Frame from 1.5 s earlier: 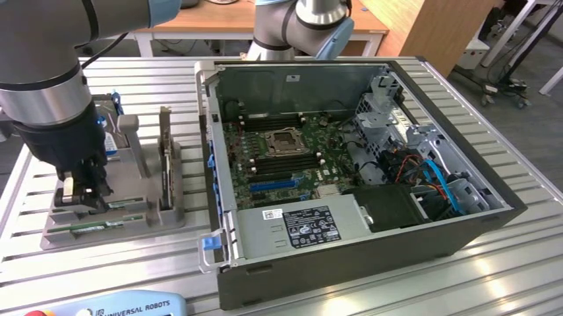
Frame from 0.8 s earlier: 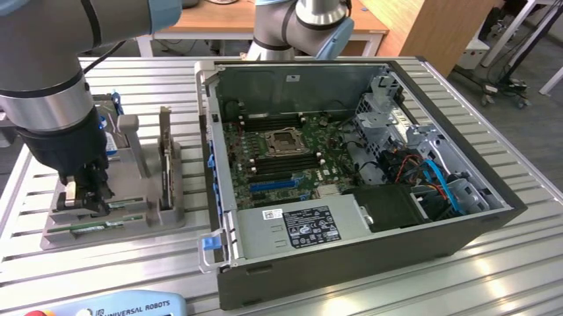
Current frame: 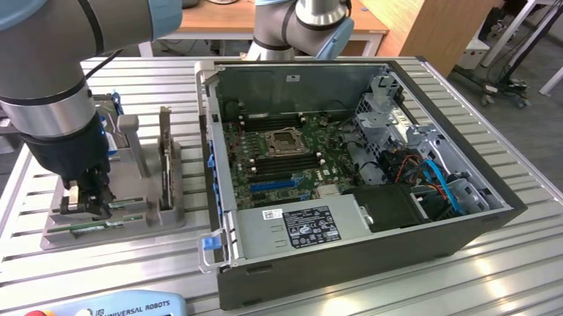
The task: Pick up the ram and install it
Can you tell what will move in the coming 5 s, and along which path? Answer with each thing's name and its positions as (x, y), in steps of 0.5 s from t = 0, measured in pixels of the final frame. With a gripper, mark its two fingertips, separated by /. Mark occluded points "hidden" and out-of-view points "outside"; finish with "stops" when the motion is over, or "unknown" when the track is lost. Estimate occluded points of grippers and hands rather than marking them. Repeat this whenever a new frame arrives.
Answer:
gripper: (105, 202)/(102, 217) (105, 202)/(102, 218) (105, 204)/(102, 219) (106, 205)/(103, 220) (107, 208)/(105, 223) (109, 210)/(106, 225) (109, 212)/(107, 227) stops

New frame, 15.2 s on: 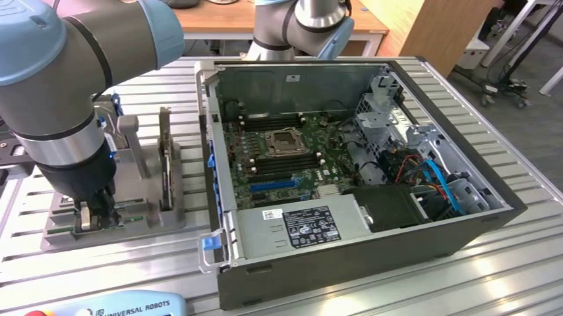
green RAM stick: (96, 227) (96, 227) (94, 225) (91, 220) (88, 214) (83, 207) (78, 199) (71, 190) (65, 181) (57, 170) (50, 162)
gripper: (110, 222)/(110, 223) (110, 222)/(110, 223) (109, 221)/(109, 222) (106, 214)/(106, 215) (103, 209)/(103, 210) (99, 202)/(99, 203) (95, 193)/(95, 194) (90, 184)/(90, 185) (85, 174)/(85, 175) (80, 164)/(80, 165) (76, 155)/(75, 156)

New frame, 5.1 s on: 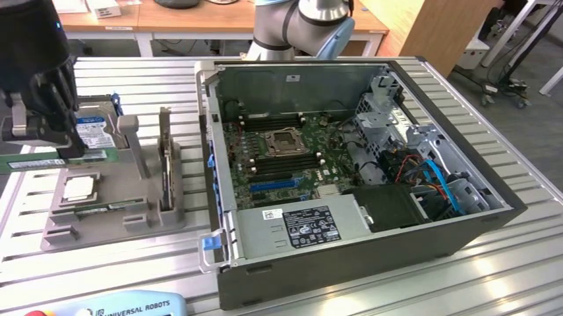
green RAM stick: (49, 161) (44, 153) (40, 147) (40, 145) (41, 145) (56, 144) (71, 142) (87, 141) (103, 140) (118, 138) (136, 137)
gripper: (75, 153)/(74, 154) (71, 145)/(70, 146) (67, 138)/(66, 139) (66, 137)/(66, 138) (69, 137)/(68, 138) (81, 136)/(81, 137) (95, 135)/(95, 136) (110, 134)/(110, 135) (124, 133)/(124, 134) (140, 132)/(140, 133) (157, 131)/(157, 132)

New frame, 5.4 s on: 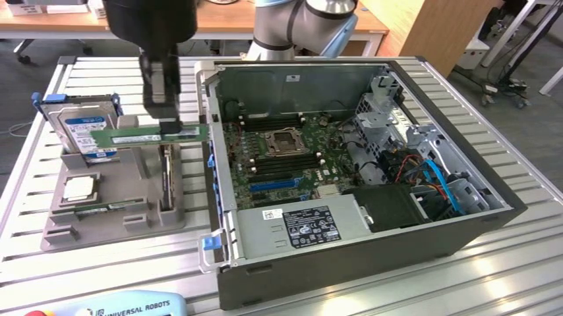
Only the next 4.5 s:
green RAM stick: (151, 136) (170, 135) (188, 133) (207, 131) (225, 130) (243, 129) (260, 128) (275, 126) (289, 125) (299, 125)
gripper: (172, 130)/(171, 131) (189, 129)/(189, 130) (207, 128)/(208, 128) (225, 126)/(225, 127) (242, 125)/(243, 126) (259, 124)/(259, 125) (275, 123)/(275, 124) (289, 122)/(289, 123) (302, 121)/(303, 122) (315, 120)/(315, 121)

